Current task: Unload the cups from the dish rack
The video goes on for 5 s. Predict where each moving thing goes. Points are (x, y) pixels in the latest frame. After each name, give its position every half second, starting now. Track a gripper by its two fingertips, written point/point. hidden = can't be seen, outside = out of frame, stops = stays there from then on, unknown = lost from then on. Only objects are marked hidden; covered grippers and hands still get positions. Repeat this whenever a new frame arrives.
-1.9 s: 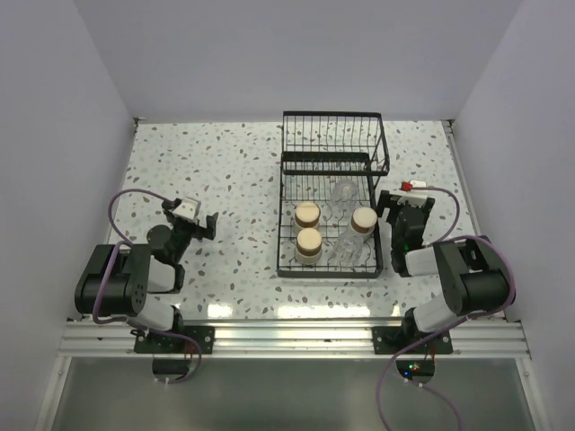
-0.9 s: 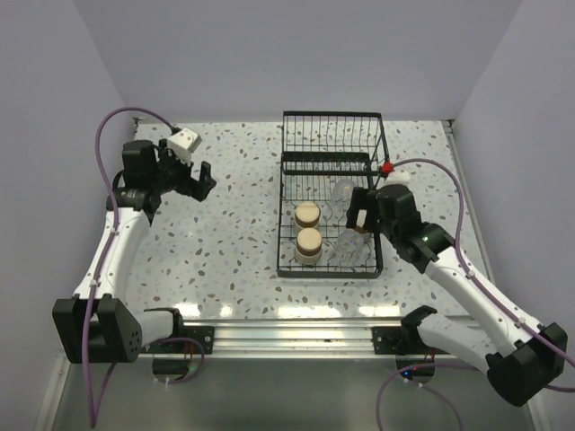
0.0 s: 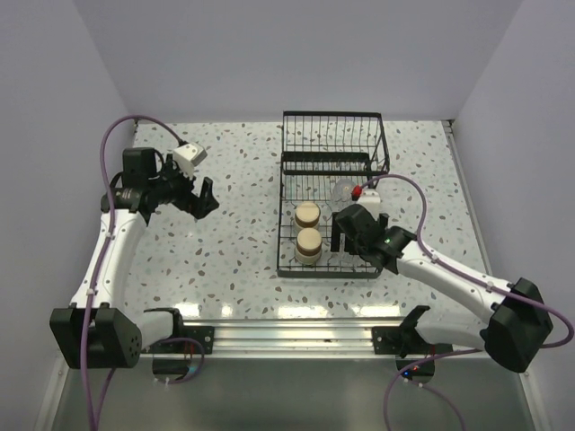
clear glass cup: (349, 246) (349, 246) (347, 246) (342, 245) (335, 241) (313, 212) (272, 184) (249, 169) (222, 145) hidden (181, 216)
robot's left gripper: (195, 187)/(218, 204) (195, 187)/(218, 204) (196, 187)/(219, 204) (196, 187)/(219, 204) (196, 187)/(219, 204) (211, 183)/(227, 200) (235, 171)/(241, 190) (241, 174)/(242, 179) (225, 159)/(225, 159) (181, 202)/(182, 202) (182, 222)/(183, 223)
robot's right gripper: (337, 240)/(368, 240) (338, 242)/(362, 242) (338, 239)/(363, 237) (332, 238)/(357, 235) (328, 230)/(352, 227) (315, 202)/(339, 201) (266, 170)/(284, 167) (248, 163)/(263, 159) (252, 177)/(277, 171) (293, 202)/(326, 197) (309, 230)/(341, 222)

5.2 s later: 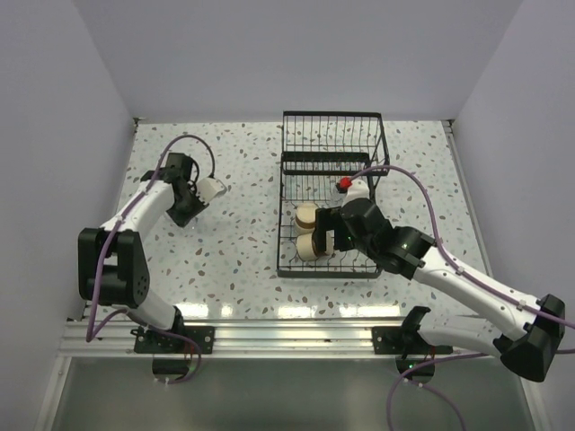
cream cup with brown band: (315, 246) (315, 246) (315, 246) (315, 246) (315, 246) (315, 246) (314, 247) (309, 236) (293, 201) (277, 166) (276, 161)
robot's left gripper: (182, 222)/(185, 225) (181, 191)/(196, 210) (248, 198)/(258, 217) (269, 228)/(276, 245) (272, 236)/(278, 251) (273, 236)/(278, 250) (274, 233)/(279, 247) (269, 207)/(276, 225) (241, 166)/(254, 190) (258, 166)/(267, 191) (268, 172)/(271, 186)
robot's right gripper: (313, 235)/(345, 229) (313, 240)/(341, 241) (314, 236)/(339, 244) (313, 237)/(336, 249) (309, 232)/(330, 243) (308, 235)/(328, 245) (308, 240)/(325, 248) (306, 229)/(324, 234) (288, 186)/(303, 184) (279, 163)/(291, 159) (279, 158)/(290, 153)

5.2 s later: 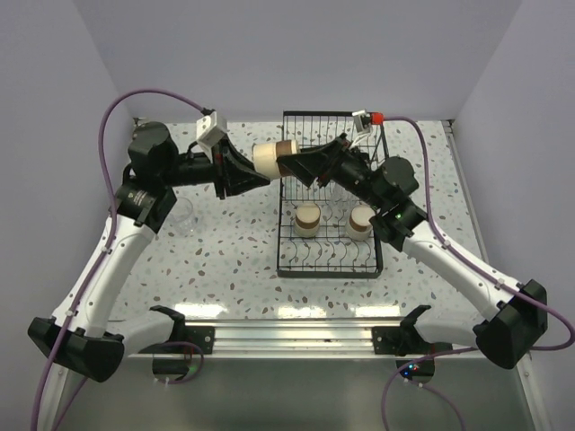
cream cup with brown band: (276, 160) (263, 161) (241, 193) (237, 233) hidden (221, 231) stops
cream cup with brown band: (360, 223) (360, 223) (360, 223) (360, 223) (360, 223) (360, 223) (360, 223) (360, 223) (359, 223) (350, 223) (327, 208)
robot's left gripper: (270, 175)/(270, 179) (269, 178)/(269, 179) (229, 195)/(229, 196) (223, 241)/(223, 241) (219, 237)/(222, 248) (221, 203)/(233, 229) (223, 203)/(237, 228) (223, 202)/(237, 228) (224, 203)/(238, 229) (224, 203)/(238, 229) (228, 186)/(243, 205)
robot's right gripper: (279, 158)/(287, 152) (274, 163)/(281, 159) (291, 188)/(316, 184) (319, 213)/(350, 208) (334, 219)/(367, 215) (345, 216)/(378, 215) (345, 212)/(374, 212) (350, 226)/(378, 224) (345, 219)/(374, 215) (344, 220)/(367, 216) (308, 209)/(325, 199)

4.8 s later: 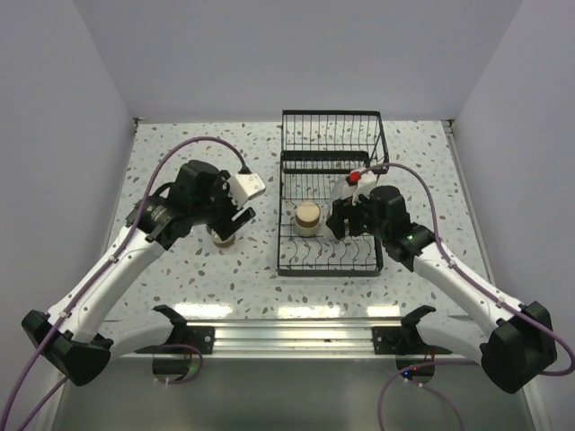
cream cup with brown band: (342, 224) (309, 190) (281, 163) (273, 163) (224, 187) (214, 214) (217, 227) stops
robot's left gripper: (227, 201)/(242, 223) (252, 189)/(262, 213) (273, 176)/(278, 195) (270, 178)/(270, 179) (215, 196)/(216, 197) (204, 227)/(205, 228) (210, 234)/(210, 235) (213, 226)/(216, 243) (208, 180)/(227, 207) (212, 189)/(232, 212) (215, 191)/(235, 215)
robot's right gripper: (328, 222)/(348, 212) (301, 170)/(314, 164) (283, 159)/(290, 153) (276, 162)/(281, 157) (279, 183)/(300, 179) (295, 198)/(321, 191) (299, 206)/(326, 200) (303, 209)/(332, 203) (297, 219)/(328, 211) (295, 216)/(325, 208) (298, 215)/(320, 208)

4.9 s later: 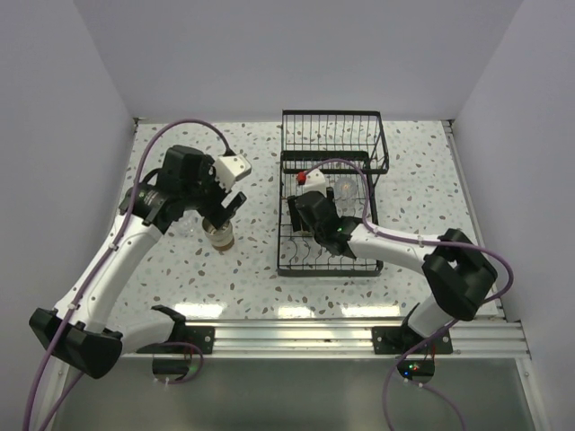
cream cup with brown patch: (307, 219) (304, 204) (290, 173) (280, 158) (269, 157) (240, 178) (214, 210) (216, 220) (218, 225) stops
robot's left gripper: (214, 189)/(234, 213) (223, 190)/(242, 213) (249, 181)/(260, 213) (270, 168)/(275, 191) (272, 174)/(272, 175) (224, 183)/(224, 184) (199, 224)/(199, 224) (202, 226)/(202, 227) (208, 232)/(208, 233) (214, 202)/(217, 227) (227, 187)/(240, 214)
robot's right gripper: (297, 214)/(320, 208) (299, 210)/(322, 200) (288, 169)/(309, 162) (286, 154)/(301, 148) (287, 156)/(297, 151) (283, 179)/(304, 173) (288, 192)/(314, 185) (294, 198)/(321, 191) (297, 203)/(325, 196) (314, 201)/(346, 197) (332, 205)/(362, 205)

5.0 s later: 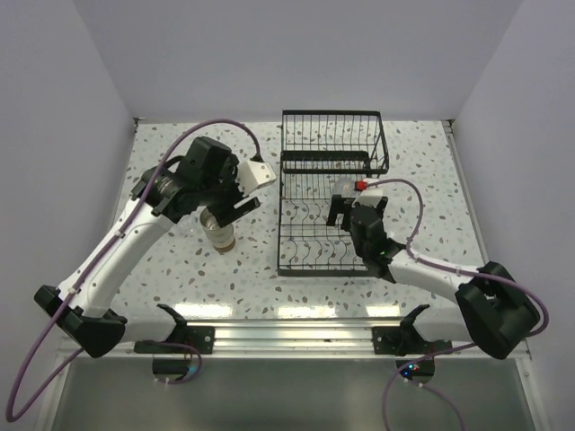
clear glass cup: (344, 196) (344, 196) (344, 196) (344, 196) (325, 213) (318, 229) (315, 238) hidden hidden (315, 236) (302, 203)
robot's left gripper: (227, 187)/(240, 214) (226, 188)/(239, 216) (223, 183)/(237, 212) (222, 183)/(237, 213) (222, 182)/(240, 206) (229, 181)/(246, 201) (234, 190)/(249, 210) (235, 192)/(250, 212) (233, 191)/(248, 212) (232, 191)/(247, 213) (249, 187)/(264, 212)
robot's right gripper: (332, 205)/(362, 205) (328, 198)/(359, 199) (331, 192)/(359, 195) (338, 194)/(357, 196) (323, 205)/(340, 201) (320, 220)/(336, 215) (319, 222)/(332, 217) (303, 247)/(321, 227) (318, 239)/(327, 230) (330, 226)/(331, 225) (316, 194)/(318, 193)

